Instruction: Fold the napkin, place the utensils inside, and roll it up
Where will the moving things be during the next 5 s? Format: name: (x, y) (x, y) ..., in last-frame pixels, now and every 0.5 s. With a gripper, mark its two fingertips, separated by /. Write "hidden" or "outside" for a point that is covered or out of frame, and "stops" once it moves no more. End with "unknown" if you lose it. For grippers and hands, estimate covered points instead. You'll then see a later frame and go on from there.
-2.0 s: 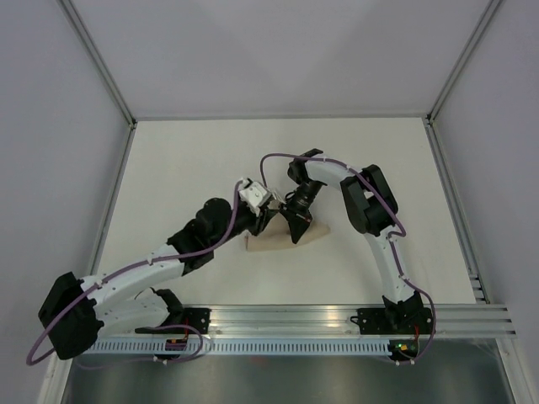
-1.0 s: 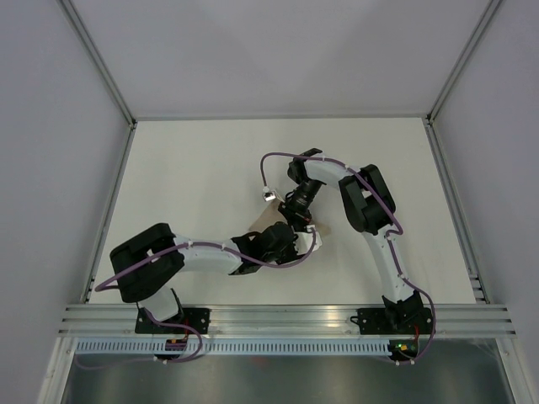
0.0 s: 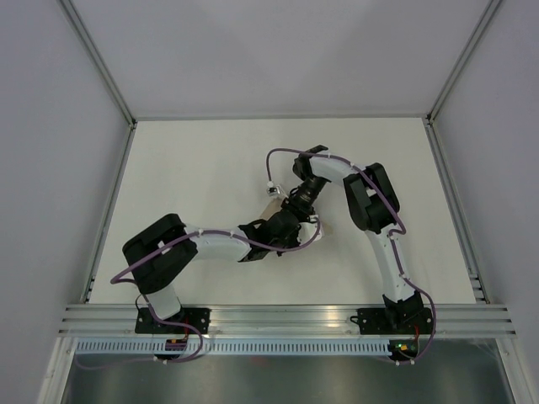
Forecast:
beige cloth napkin: (286, 230) (288, 231) (287, 234) (287, 236) (288, 239) (288, 241) stops
robot's left gripper: (292, 238)/(292, 240) (295, 237)/(296, 238) (295, 241)/(296, 242) (295, 244)/(296, 244) (301, 249)/(302, 249) (300, 251)/(301, 251) (293, 247)/(296, 250) (269, 216)/(276, 218) (229, 193)/(240, 194) (242, 195)/(254, 202) (283, 226)/(290, 239)
robot's right gripper: (295, 240)/(296, 235) (295, 217)/(298, 210) (314, 196)/(318, 188) (316, 230)/(314, 211) (308, 252)/(302, 231) (307, 251)/(304, 243) (302, 248)/(300, 243) (301, 249)/(300, 244) (299, 249)/(298, 245) stops

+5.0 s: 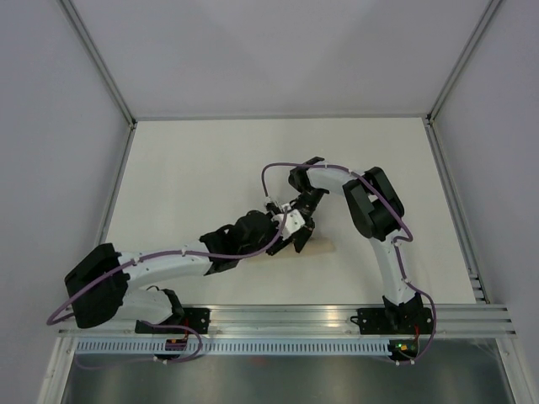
robot's left gripper: (282, 223)/(290, 237) (285, 241)/(290, 256) (287, 242)/(292, 254) (293, 249)/(293, 251) (299, 247)/(299, 248) (300, 249)/(300, 250) (301, 253)/(302, 254) (301, 255)/(301, 256) (296, 252)/(298, 255) (282, 226)/(286, 230) (238, 179)/(260, 185)
robot's right gripper: (297, 251)/(297, 249) (297, 250)/(298, 249) (297, 251)/(297, 249) (299, 251)/(300, 246) (307, 206)/(313, 196) (322, 219)/(327, 200) (310, 252)/(310, 228) (307, 263)/(304, 244) (304, 253)/(303, 250) (301, 252)/(300, 249) (300, 250)/(299, 248)

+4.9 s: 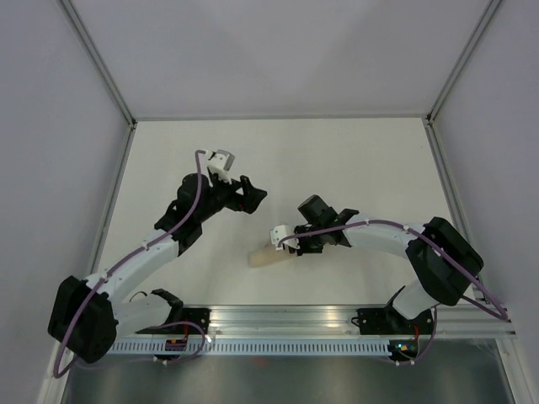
robot's left gripper: (244, 183)/(265, 191) (224, 176)/(246, 181) (253, 197)/(275, 214) (277, 227)/(291, 250) (282, 234)/(290, 255) (285, 243)/(288, 250) (292, 246)/(295, 251) (294, 246)/(296, 249) stops
robot's right gripper: (300, 251)/(299, 248) (298, 249)/(298, 246) (297, 247)/(297, 245) (297, 246)/(297, 244) (297, 246)/(297, 244) (297, 246)/(297, 244) (302, 247)/(303, 238) (317, 202)/(324, 193) (322, 236)/(325, 217) (313, 250)/(311, 230) (307, 247)/(306, 236)

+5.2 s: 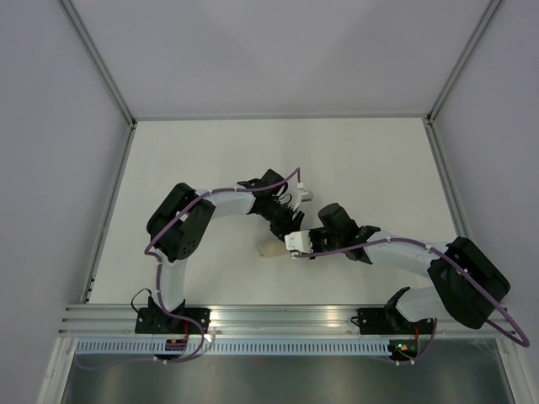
beige cloth napkin: (296, 242) (296, 241) (295, 236) (297, 233) (300, 230) (302, 228) (304, 224) (308, 219) (312, 214) (316, 212) (319, 211)
robot's left gripper: (294, 243)/(300, 248) (269, 205)/(279, 212) (228, 214)/(245, 210) (247, 243)/(265, 238) (268, 236)/(285, 230) (270, 231)/(286, 224) (275, 217)/(290, 210) (283, 206)/(299, 201) (286, 203)/(302, 199) (287, 204)/(303, 200) (296, 204)/(313, 201)
robot's right gripper: (307, 243)/(306, 238) (306, 243)/(306, 238) (303, 240)/(303, 236) (301, 236)/(302, 233) (300, 234)/(301, 232) (299, 233)/(301, 231) (298, 233)/(303, 228) (304, 224)/(310, 220) (312, 220)/(313, 220) (318, 219)/(319, 219) (324, 221)/(326, 221)

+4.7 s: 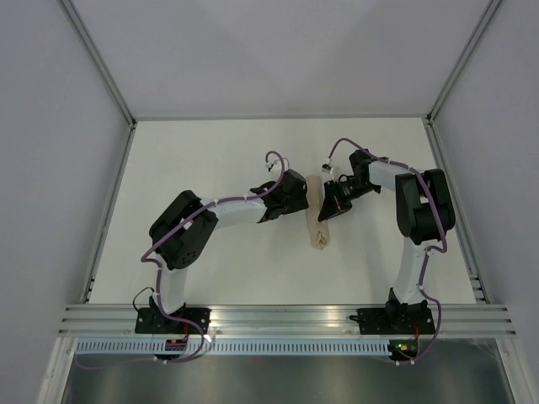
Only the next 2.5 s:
robot's left gripper: (290, 206)/(305, 202) (298, 204)/(315, 201) (302, 205)/(318, 202) (302, 205)/(318, 202) (300, 187)/(318, 185) (256, 174)/(276, 174)
robot's right gripper: (320, 219)/(322, 219) (325, 221)/(327, 221) (324, 220)/(328, 219) (327, 212)/(332, 210) (330, 201)/(335, 199) (368, 170)/(378, 167)

